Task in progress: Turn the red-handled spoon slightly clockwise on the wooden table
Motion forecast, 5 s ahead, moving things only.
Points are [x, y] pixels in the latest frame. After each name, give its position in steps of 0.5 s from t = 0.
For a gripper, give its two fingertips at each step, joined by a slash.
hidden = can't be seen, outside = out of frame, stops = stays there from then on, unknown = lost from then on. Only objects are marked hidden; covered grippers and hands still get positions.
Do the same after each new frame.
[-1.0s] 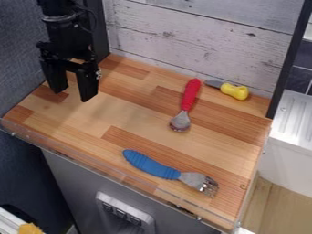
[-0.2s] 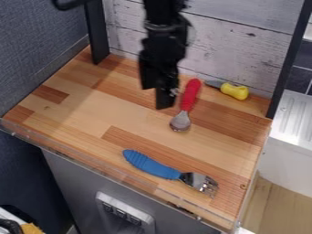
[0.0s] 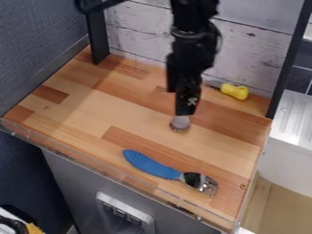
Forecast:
red-handled spoon: [186, 106] [186, 106] [186, 106] [186, 106] [185, 105] [183, 105] [182, 105] [178, 106] stops
black robot gripper: [175, 91]/[185, 113] [205, 108]/[200, 131] [202, 100]/[205, 121] [188, 88]/[202, 106] [189, 89]/[200, 108] [191, 92]/[201, 111] [192, 94]/[201, 115] [188, 97]/[195, 118] [187, 98]/[190, 118] [186, 96]/[191, 115] [185, 96]/[195, 111]

